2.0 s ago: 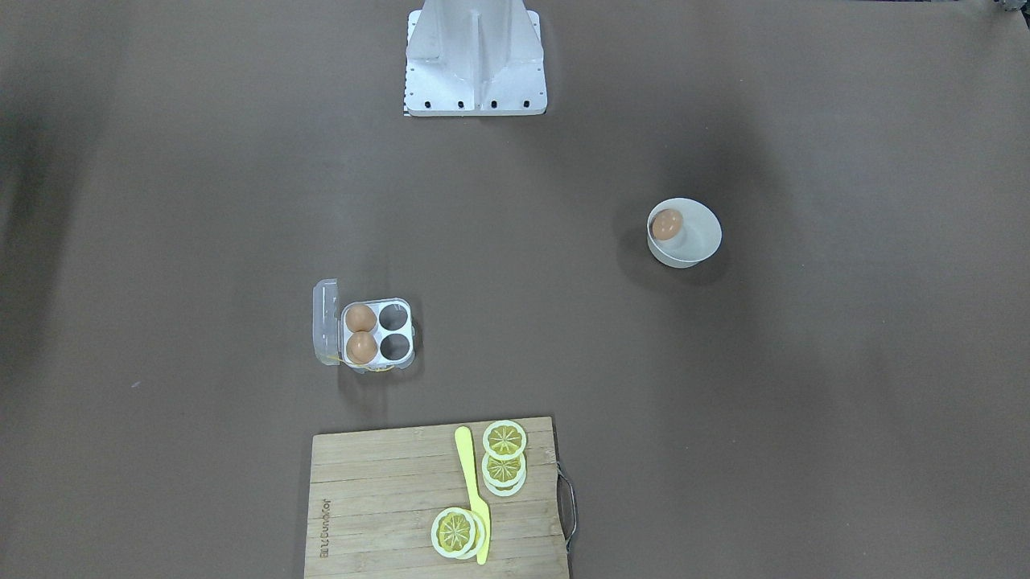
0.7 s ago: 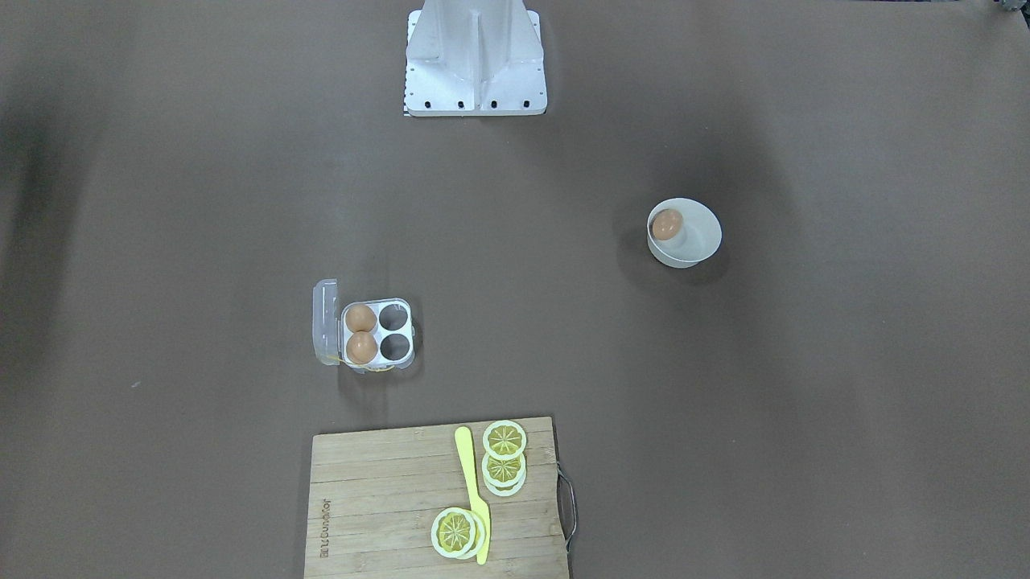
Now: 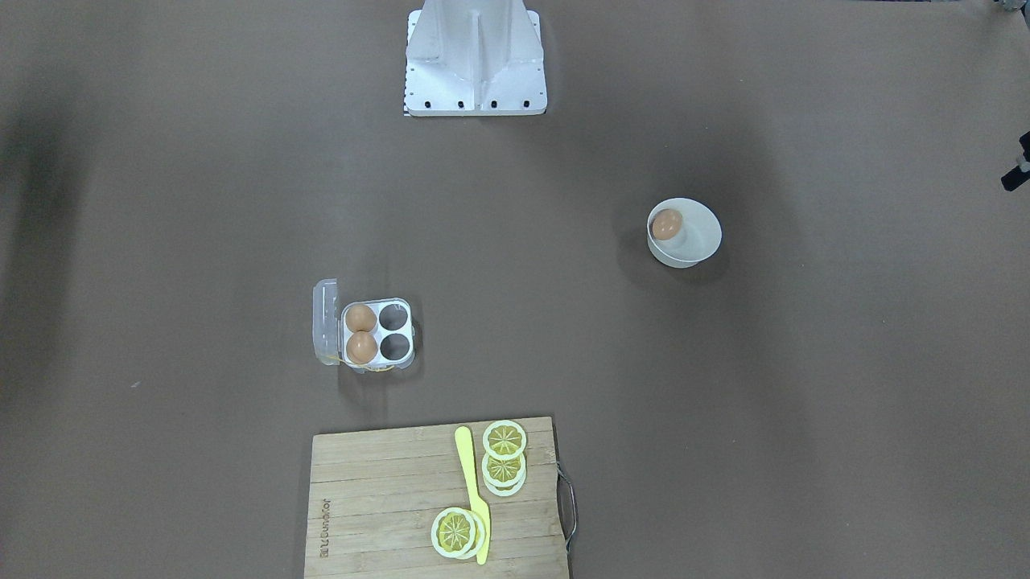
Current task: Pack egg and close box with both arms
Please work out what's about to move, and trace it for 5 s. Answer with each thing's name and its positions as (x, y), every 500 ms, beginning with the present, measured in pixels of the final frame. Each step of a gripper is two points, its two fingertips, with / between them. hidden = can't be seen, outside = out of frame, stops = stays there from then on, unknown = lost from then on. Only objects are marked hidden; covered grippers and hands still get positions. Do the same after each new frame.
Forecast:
robot's left gripper: outside/(1006, 188) (1028, 234)/(968, 212) (1023, 241)/(960, 223) (962, 249)/(901, 225) (831, 242)/(775, 217) (752, 229)/(702, 207) (710, 225)/(667, 207) (701, 230)/(667, 217) (691, 234)/(657, 221) stops
robot's right gripper: outside outside outside outside outside outside (12, 241)/outside stops

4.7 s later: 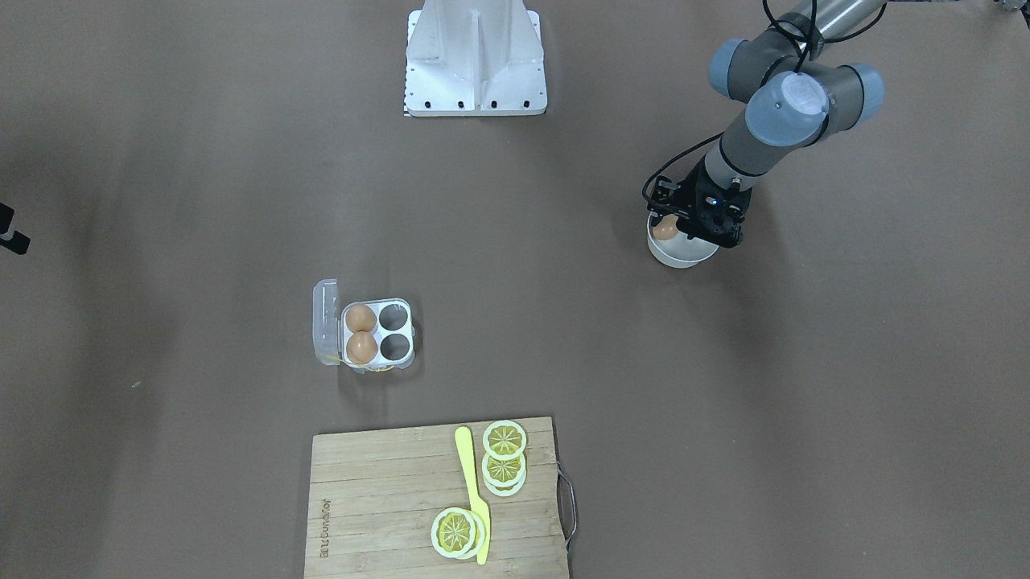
brown egg: (665, 225) (664, 224) (663, 223) (652, 228) (627, 241) (602, 255) (543, 269) (480, 283) (417, 297) (393, 306) (383, 311)
robot's left gripper: (687, 235)/(654, 222) (683, 234)/(650, 221) (678, 232)/(653, 223) (675, 225)/(650, 215) (663, 230)/(636, 217) (616, 265)/(589, 249) (539, 293)/(514, 272) (458, 303)/(432, 280) (423, 309)/(397, 288) (405, 323)/(379, 303) (394, 323)/(368, 304)

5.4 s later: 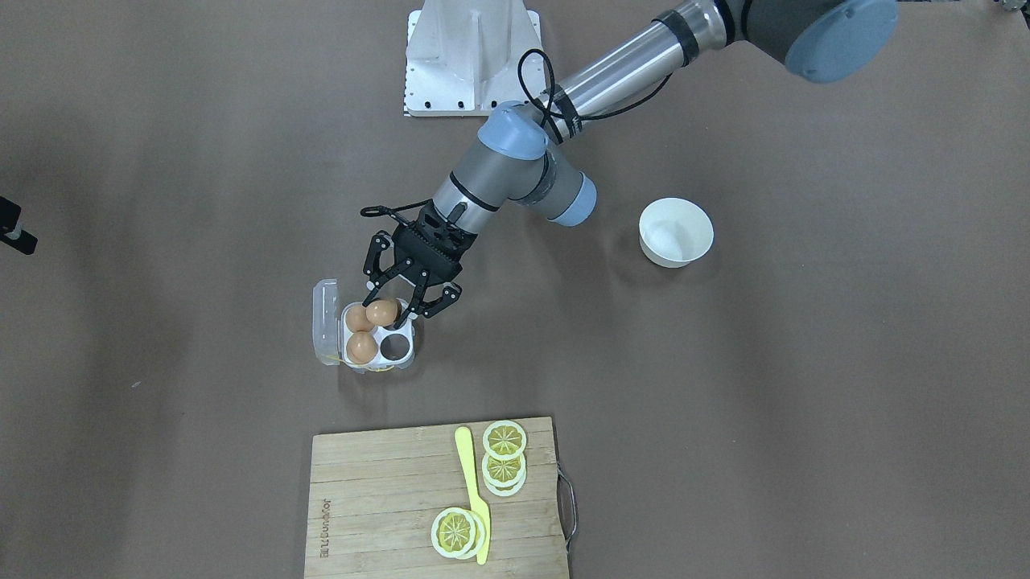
robot's left gripper: (394, 324)/(368, 305) (396, 325)/(368, 304) (408, 327)/(359, 290) (404, 325)/(356, 292) (421, 322)/(401, 309) (538, 324)/(489, 297) (777, 324)/(727, 308) (924, 313)/(876, 296) (933, 309)/(887, 291) (952, 306)/(906, 288) outside/(998, 290)
robot's right gripper: (25, 242)/outside (25, 242)/outside (25, 242)/outside (27, 242)/outside (50, 246)/outside (104, 250)/(37, 261) (173, 256)/(121, 265) (250, 277)/(247, 278) (336, 314)/(336, 314) (377, 312)/(377, 312) (365, 327)/(344, 329)

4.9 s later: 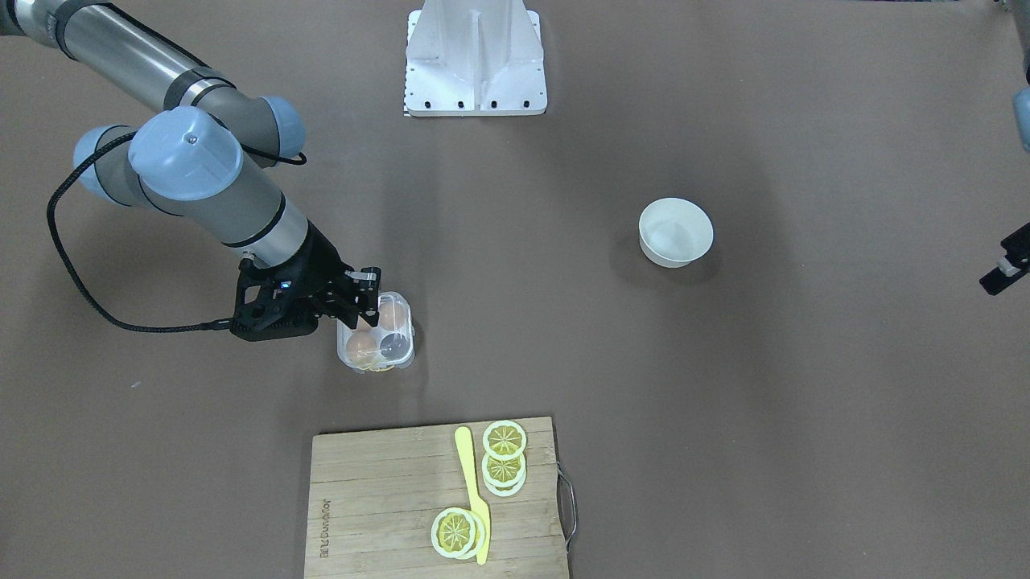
robot's left gripper: outside/(984, 290) outside outside outside outside outside stops
robot's right gripper: (369, 324)/(353, 326) (309, 344)/(247, 344) (143, 349)/(62, 354) outside outside outside outside outside stops

